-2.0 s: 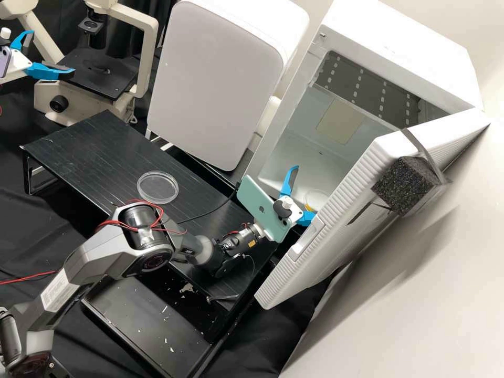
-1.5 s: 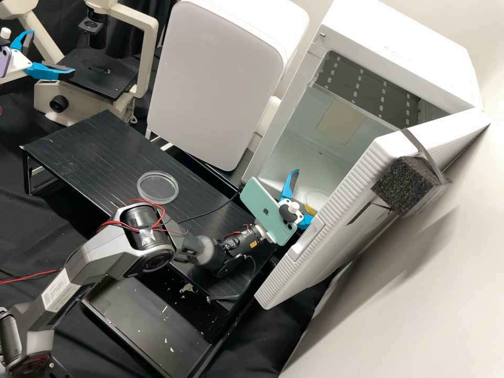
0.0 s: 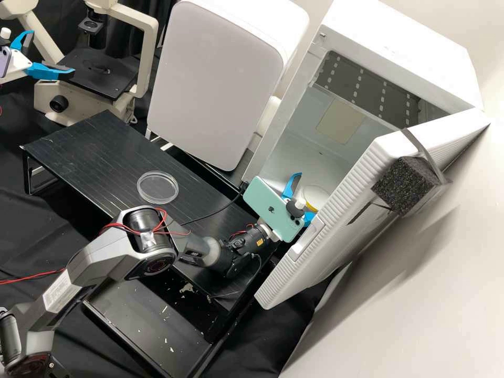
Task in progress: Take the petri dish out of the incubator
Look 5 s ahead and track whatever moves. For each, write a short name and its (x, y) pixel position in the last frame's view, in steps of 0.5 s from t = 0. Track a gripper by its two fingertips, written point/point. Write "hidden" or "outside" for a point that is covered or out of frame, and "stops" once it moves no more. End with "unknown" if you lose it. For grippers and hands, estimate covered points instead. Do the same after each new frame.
clear petri dish with yellow tape: (317, 198) (315, 196) (314, 195) (314, 195) (313, 195) (311, 194) (309, 192) (308, 191) stops
robot's right gripper: (333, 208)/(306, 179) (334, 210)/(307, 180) (334, 210)/(307, 180) (339, 222)/(297, 175) (341, 221)/(298, 176) (340, 221)/(298, 173) (342, 217)/(297, 167) (337, 211)/(290, 168) (335, 208)/(285, 171) stops

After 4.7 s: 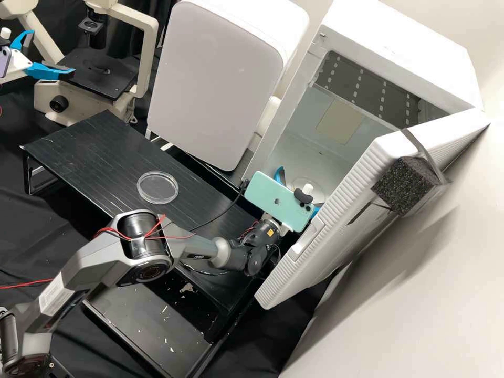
clear petri dish with yellow tape: (306, 191) (305, 191) (305, 191) (304, 188) (304, 188) (299, 194) (243, 183) (211, 181) (186, 182) (162, 183) (156, 180)
robot's right gripper: (334, 208)/(284, 171) (326, 200)/(294, 177) (326, 200)/(294, 177) (326, 200)/(294, 177) (326, 200)/(295, 177) (322, 206)/(290, 181) (274, 199)/(239, 172) (197, 173)/(155, 161) (189, 176)/(147, 165) (185, 184)/(142, 174) (178, 181)/(135, 172)

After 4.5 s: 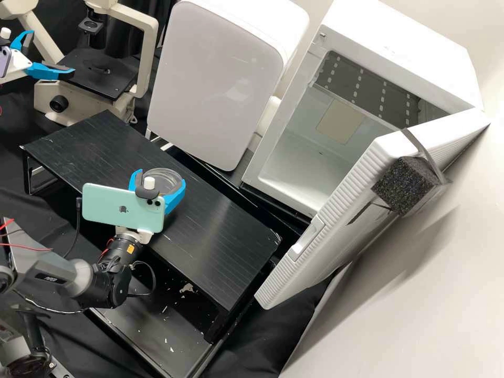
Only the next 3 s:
clear petri dish with yellow tape: (162, 183) (156, 180) (157, 174) (150, 175) (156, 182) stops
robot's right gripper: (185, 184)/(142, 174) (178, 181)/(135, 172) (181, 176)/(138, 164) (174, 177)/(130, 166) (191, 191)/(124, 172) (196, 193)/(131, 173) (202, 197)/(138, 170)

